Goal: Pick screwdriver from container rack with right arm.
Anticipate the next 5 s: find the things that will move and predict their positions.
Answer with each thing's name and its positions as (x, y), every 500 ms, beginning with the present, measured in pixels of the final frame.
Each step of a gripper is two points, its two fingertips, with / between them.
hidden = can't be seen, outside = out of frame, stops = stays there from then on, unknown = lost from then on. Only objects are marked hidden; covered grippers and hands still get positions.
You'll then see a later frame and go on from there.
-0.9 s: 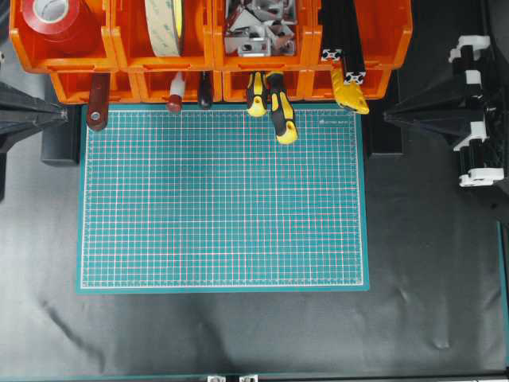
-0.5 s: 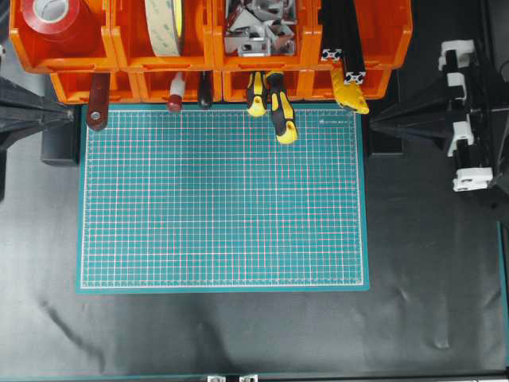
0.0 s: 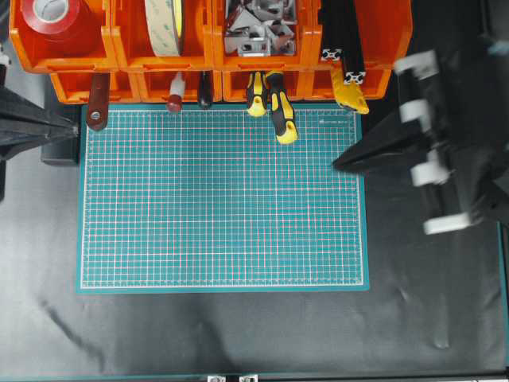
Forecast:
large yellow-black screwdriver: (276, 81) (276, 81) (276, 81) (276, 81) (276, 81) (276, 81) (278, 81) (287, 82) (296, 83) (287, 146) (273, 229)
robot's left gripper: (82, 126)/(81, 133) (82, 139)/(81, 146) (84, 141)/(83, 148) (84, 141)/(83, 147) (85, 141)/(84, 148) (83, 141)/(82, 147) (83, 140)/(82, 147) (83, 140)/(82, 147) (79, 139)/(78, 146) (79, 142)/(78, 148) (40, 129)/(38, 136)
robot's right gripper: (341, 171)/(338, 160) (301, 158)/(301, 148) (312, 166)/(314, 160) (300, 193)/(299, 155) (282, 158)/(286, 119) (273, 147)/(274, 107) (277, 136)/(278, 103) (284, 129)/(287, 106) (291, 128)/(296, 106) (309, 228)/(310, 214) (312, 303)/(309, 296)

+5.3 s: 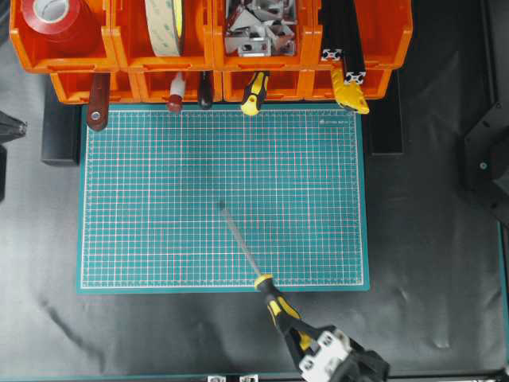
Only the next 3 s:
large yellow-black screwdriver: (264, 282) (241, 244) (218, 207) (215, 202) (176, 230) (166, 236) (166, 236)
robot's left gripper: (27, 124)/(25, 132) (27, 125)/(26, 133) (31, 128)/(29, 135) stops
robot's right gripper: (290, 326)/(278, 320) (246, 263)/(230, 251) (234, 235)/(218, 222) (236, 244)/(218, 230) (253, 239)/(226, 213) (262, 237)/(249, 197) (292, 246)/(293, 189)

